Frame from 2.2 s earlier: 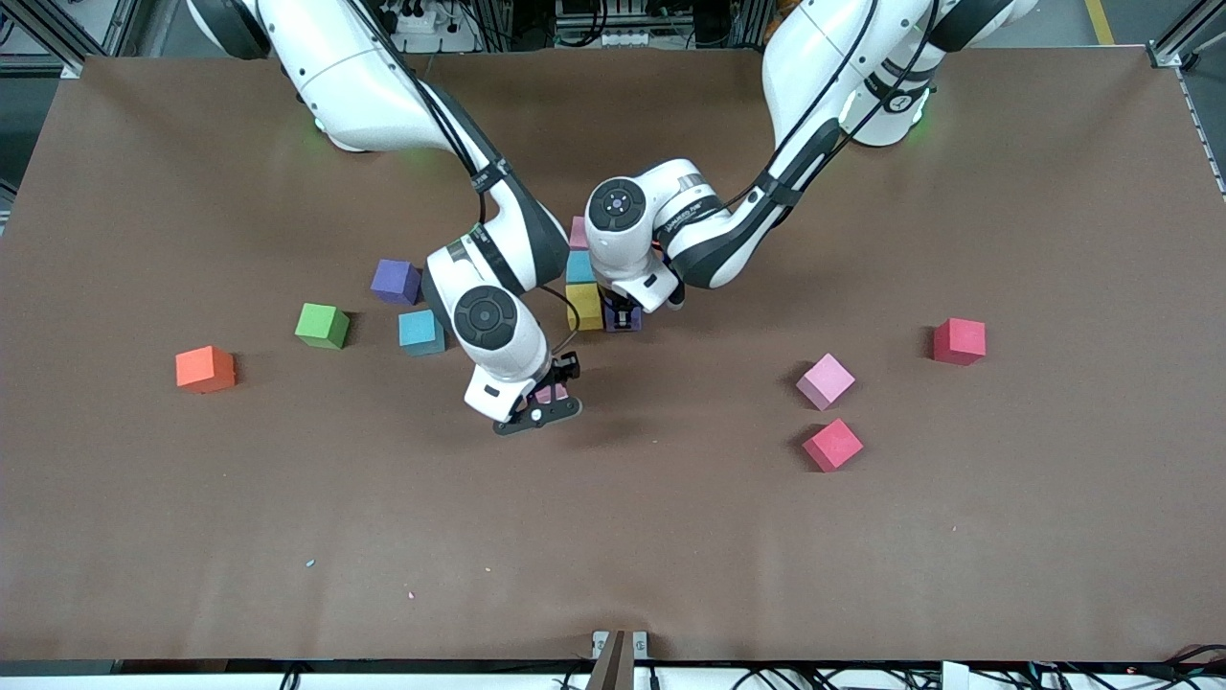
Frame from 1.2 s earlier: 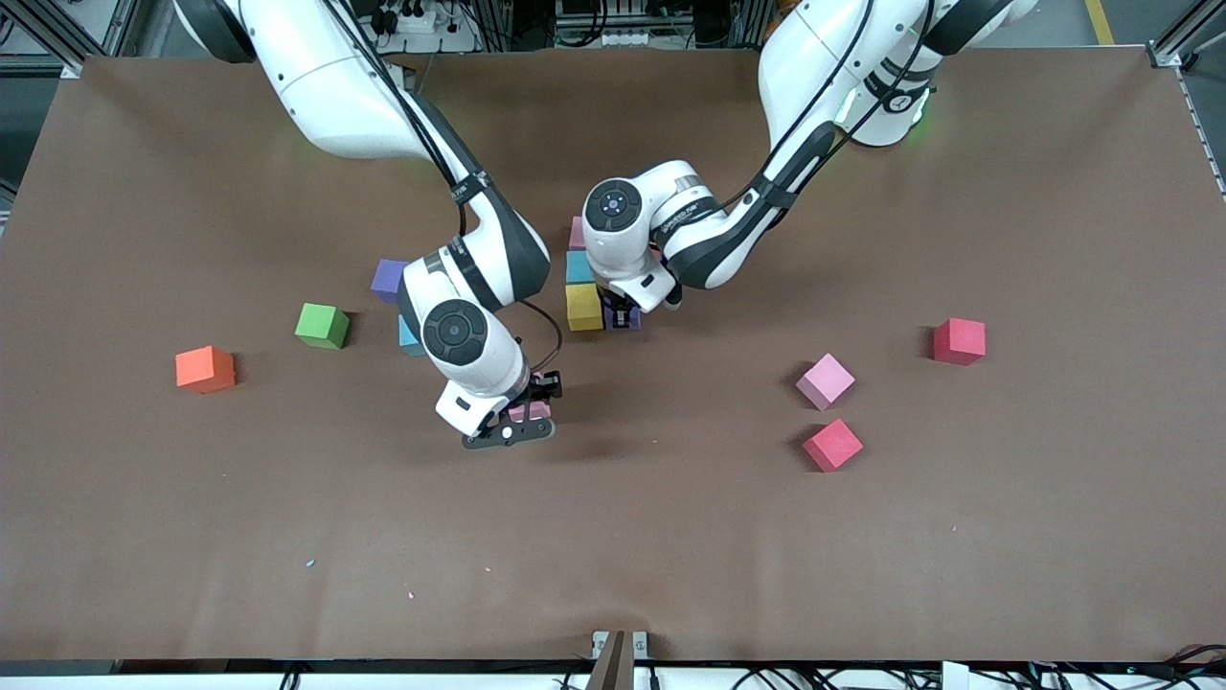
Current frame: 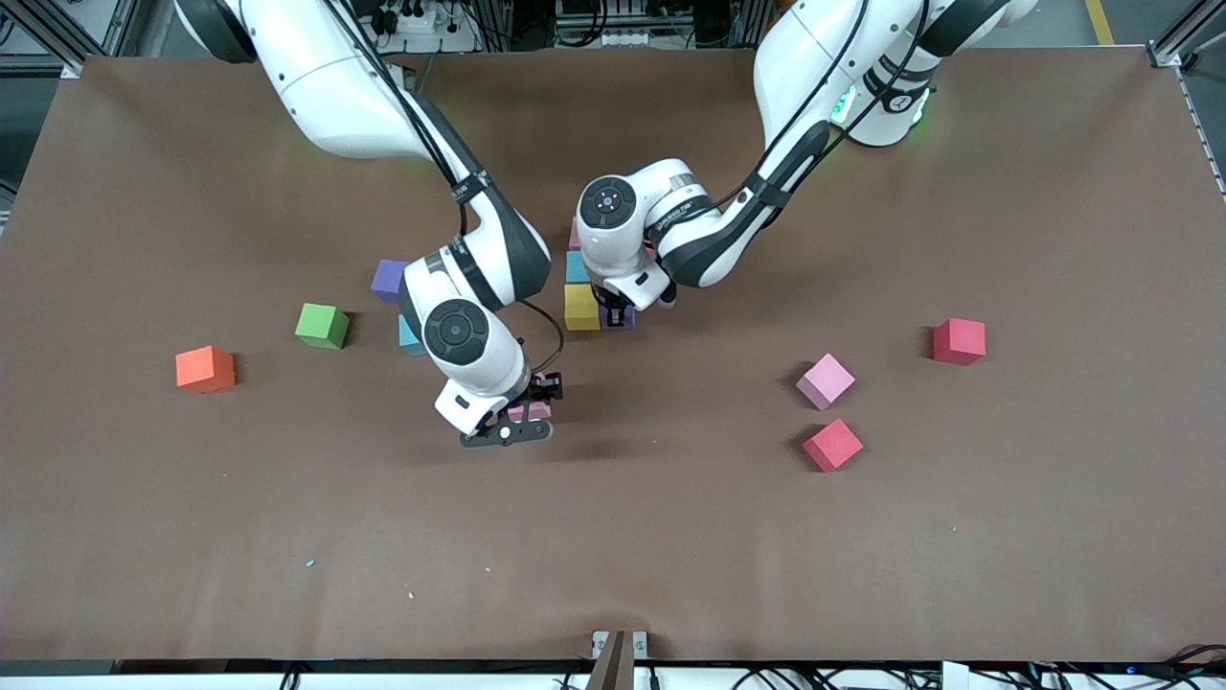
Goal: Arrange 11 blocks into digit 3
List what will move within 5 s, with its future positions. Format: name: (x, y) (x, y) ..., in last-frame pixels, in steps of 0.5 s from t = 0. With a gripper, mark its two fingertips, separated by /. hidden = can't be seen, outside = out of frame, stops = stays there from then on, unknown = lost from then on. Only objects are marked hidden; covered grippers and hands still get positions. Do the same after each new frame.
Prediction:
pink block: (531, 408) (533, 406) (546, 397) (568, 382) (579, 373) (577, 372) (582, 366) (587, 361) stops
robot's left gripper: (617, 319)/(616, 294) (616, 328)/(615, 287) (610, 323)/(610, 277) (670, 326)/(672, 277) (738, 352)/(754, 304) (782, 365)/(812, 322) (812, 379)/(848, 340) (819, 390)/(854, 351) (851, 402)/(881, 359) (839, 406)/(869, 365) (822, 410)/(852, 371)
robot's right gripper: (509, 404)/(544, 400) (513, 402)/(548, 398) (522, 395)/(557, 393) (549, 377)/(583, 374) (559, 366)/(592, 364) (558, 364)/(591, 362) (561, 358)/(593, 356) (566, 352)/(599, 350) stops

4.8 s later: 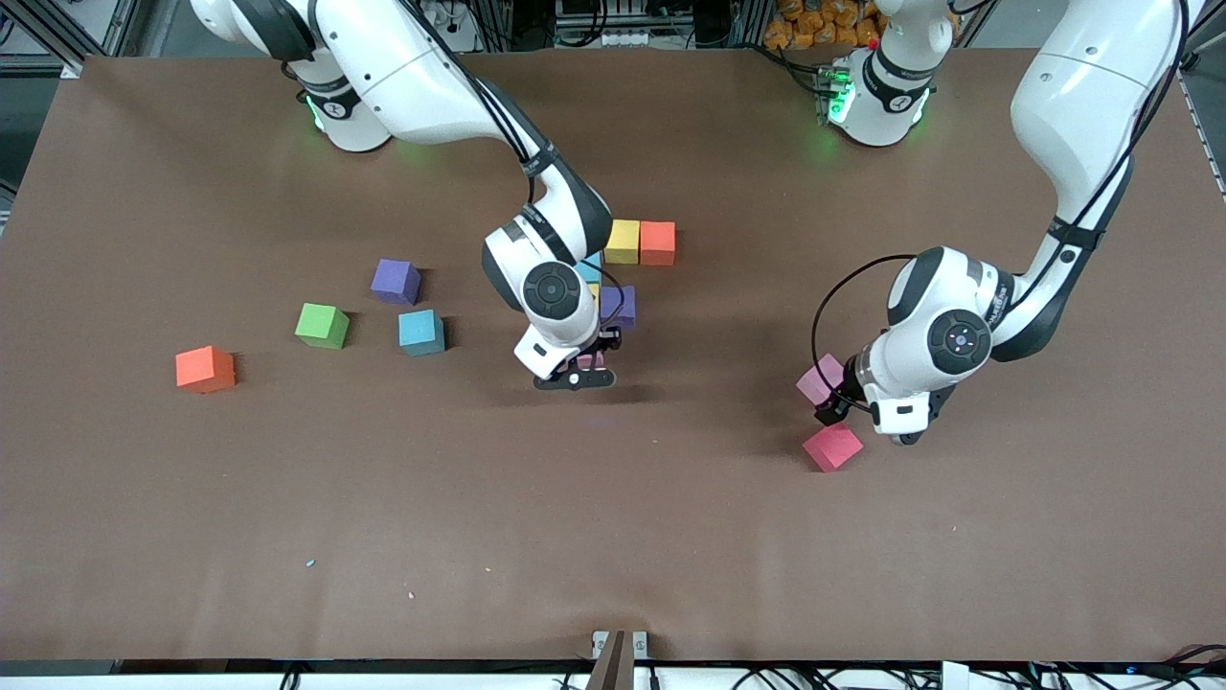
pink block: (826, 381) (825, 381) (822, 380) (807, 380) (746, 369) (704, 351) (681, 342) (670, 328) (660, 315) stops
teal block: (421, 332) (421, 332) (421, 332) (421, 332) hidden hidden (421, 332) (422, 333) (423, 335) (446, 346) (480, 362)
robot's left gripper: (824, 411)/(853, 371) (823, 411)/(851, 371) (818, 409)/(847, 370) (808, 402)/(823, 376) (753, 389)/(757, 359) (712, 366)/(708, 337) (694, 357)/(688, 329) (676, 343)/(670, 316) (669, 327)/(665, 301) stops
robot's right gripper: (566, 351)/(599, 349) (566, 348)/(599, 346) (557, 345)/(606, 342) (534, 345)/(587, 343) (451, 359)/(504, 354) (405, 355)/(457, 347) (383, 353)/(434, 342) (390, 344)/(438, 333) (400, 338)/(435, 330) (417, 343)/(449, 336) (458, 359)/(491, 349)

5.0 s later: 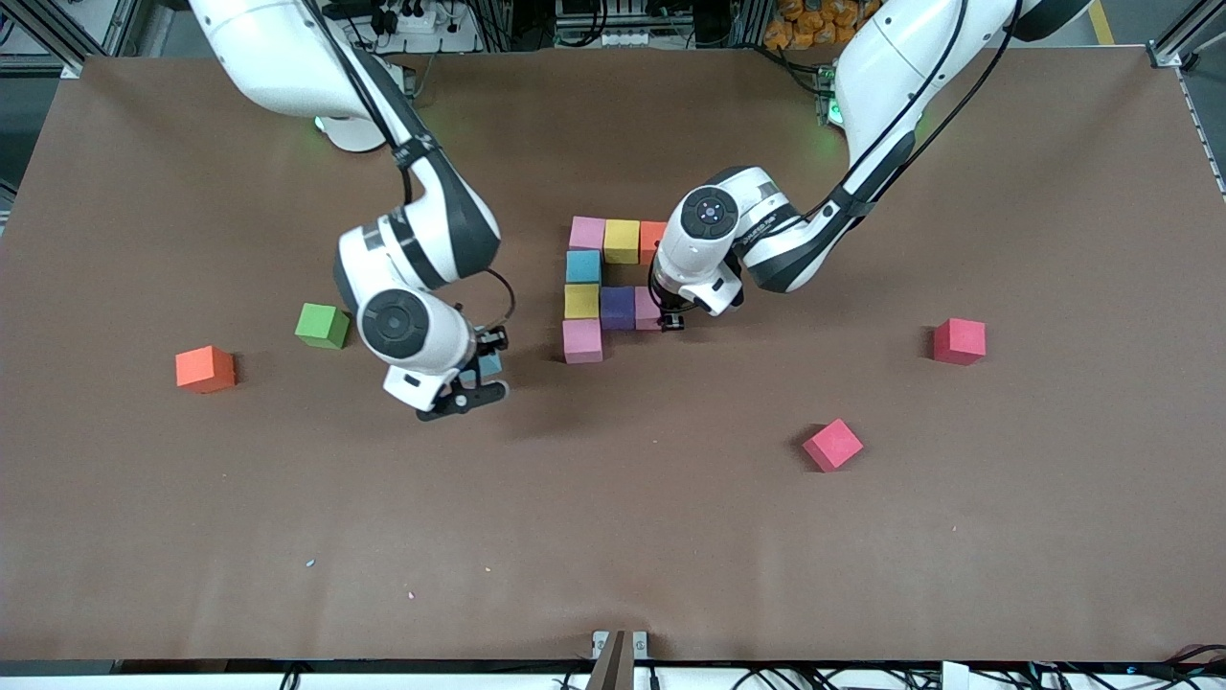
teal block: (481, 362) (528, 380) (554, 396) hidden hidden hidden hidden hidden hidden (582, 374) (582, 374)
robot's left gripper: (663, 323)/(659, 296) (662, 321)/(658, 292) (662, 330)/(656, 284) (678, 334)/(672, 286) (746, 376)/(749, 326) (826, 422)/(851, 373) (841, 450)/(875, 407) (846, 448)/(883, 409) (839, 459)/(875, 421) (826, 468)/(862, 431) (825, 463)/(853, 434)
robot's right gripper: (459, 359)/(492, 350) (508, 377)/(540, 371) (530, 394)/(562, 390) (537, 390)/(568, 386) (556, 377)/(587, 374) (559, 377)/(590, 375) (562, 374)/(593, 374) (565, 372)/(596, 372) (559, 373)/(603, 373) (553, 371)/(606, 367) (483, 394)/(539, 385)

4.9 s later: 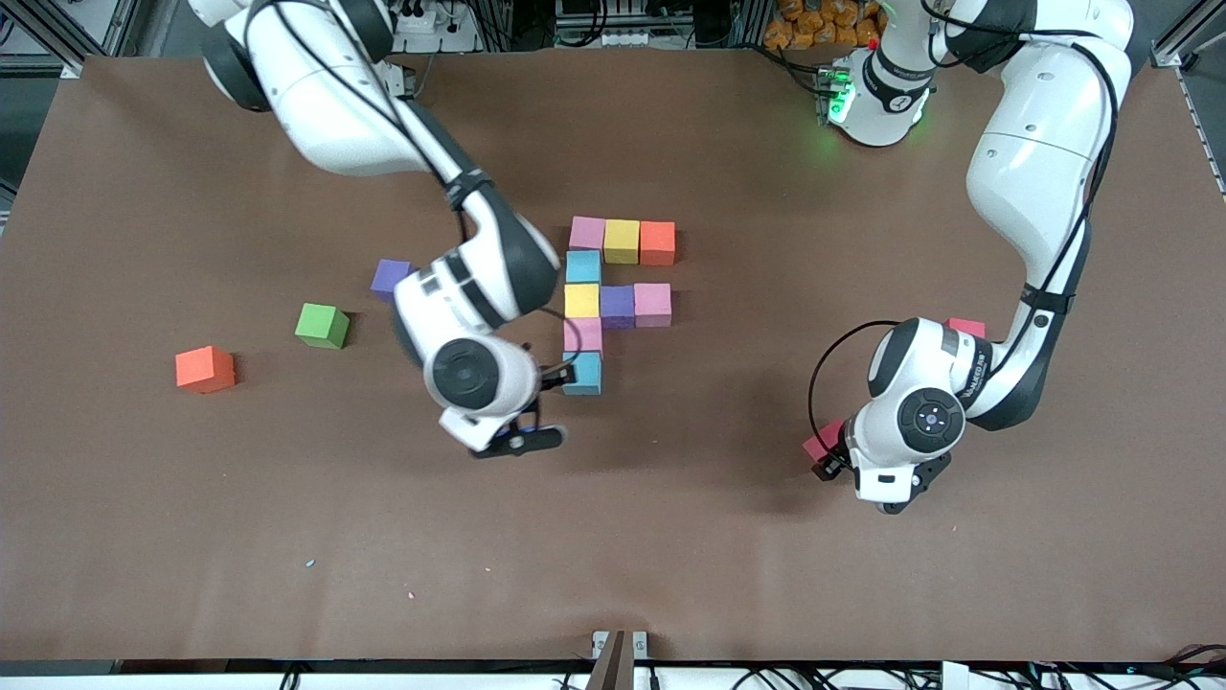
red block: (831, 445) (780, 434) (728, 423) (695, 408) (663, 393) (634, 379) (628, 376) stops
robot's left gripper: (825, 465)/(858, 432) (797, 459)/(813, 432) (738, 442)/(744, 411) (684, 419)/(685, 388) (657, 404)/(654, 373) (639, 392)/(637, 361) (634, 391)/(632, 361) stops
robot's right gripper: (499, 389)/(554, 380) (393, 415)/(449, 405) (277, 410)/(329, 396) (282, 367)/(333, 352) (236, 353)/(292, 338) (152, 333)/(218, 319) (64, 254)/(138, 243) (23, 265)/(101, 258) (24, 265)/(103, 264) (44, 277)/(122, 275) (72, 296)/(149, 290)

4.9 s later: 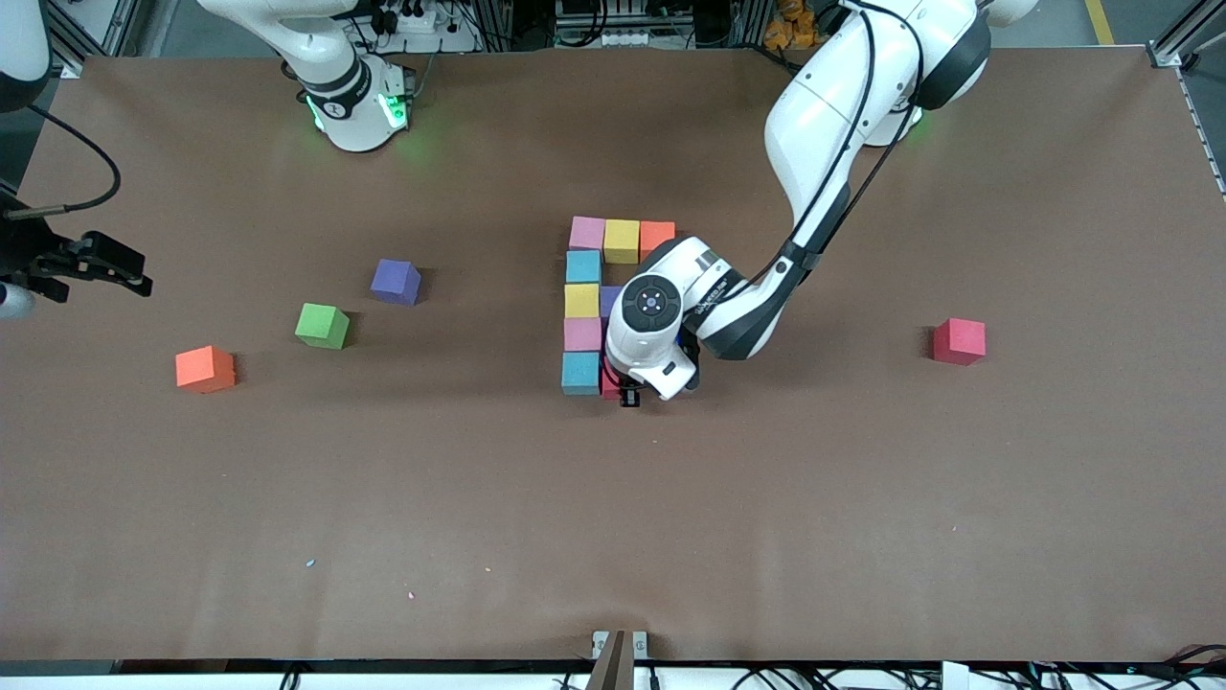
robot's left gripper: (625, 393)/(624, 365) (620, 405)/(618, 356) (631, 397)/(635, 343) (752, 392)/(774, 337) (879, 361)/(918, 317) (954, 336)/(1007, 312) (978, 329)/(1033, 319) (961, 333)/(1014, 332) (951, 339)/(1003, 340) (941, 342)/(991, 344) (954, 353)/(986, 351)
robot's right gripper: (71, 295)/(148, 289) (71, 297)/(148, 291) (68, 302)/(146, 292) (70, 307)/(148, 297) (72, 310)/(150, 300) (69, 310)/(148, 300) (67, 311)/(146, 300) (67, 311)/(146, 300) (62, 311)/(142, 301) (36, 297)/(117, 290) (36, 297)/(117, 290)

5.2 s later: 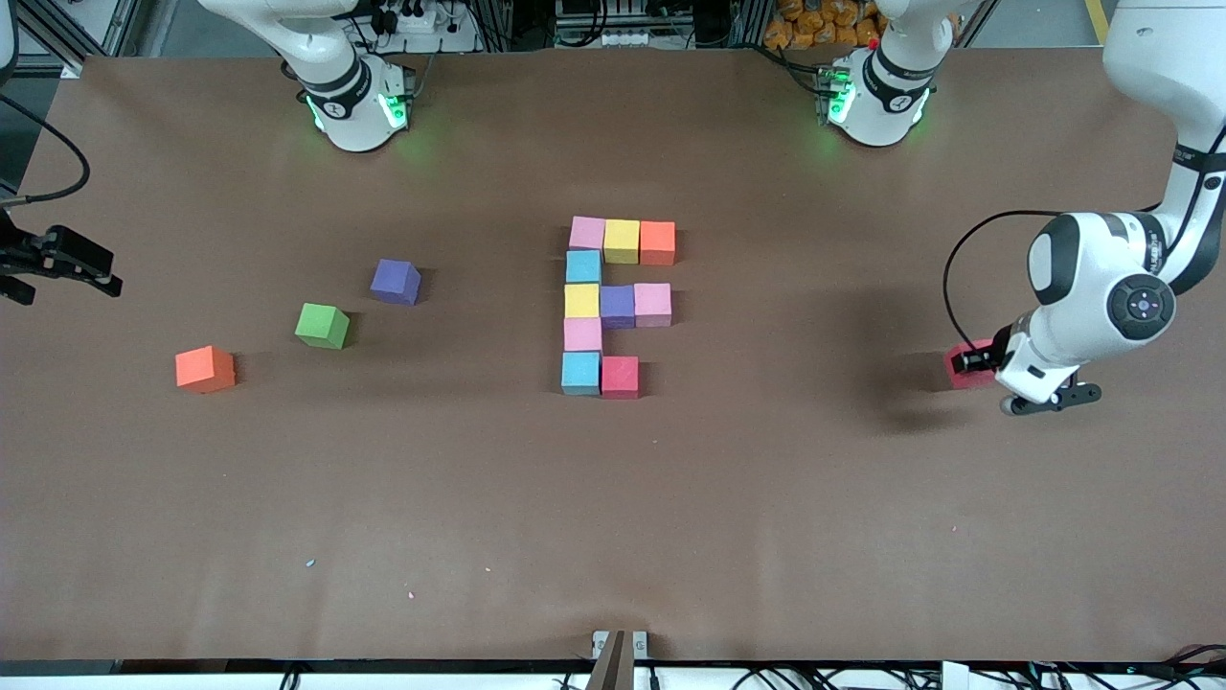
red block: (973, 364) (864, 390) (746, 397) (696, 396) (669, 389) (662, 382) (660, 381) stops
robot's left gripper: (961, 369)/(992, 362) (852, 401)/(873, 378) (746, 417)/(752, 385) (698, 413)/(695, 381) (670, 403)/(667, 372) (664, 398)/(661, 368) (663, 397)/(661, 366) (656, 392)/(655, 361) (657, 395)/(656, 359) (655, 408)/(654, 357) (663, 414)/(663, 359)

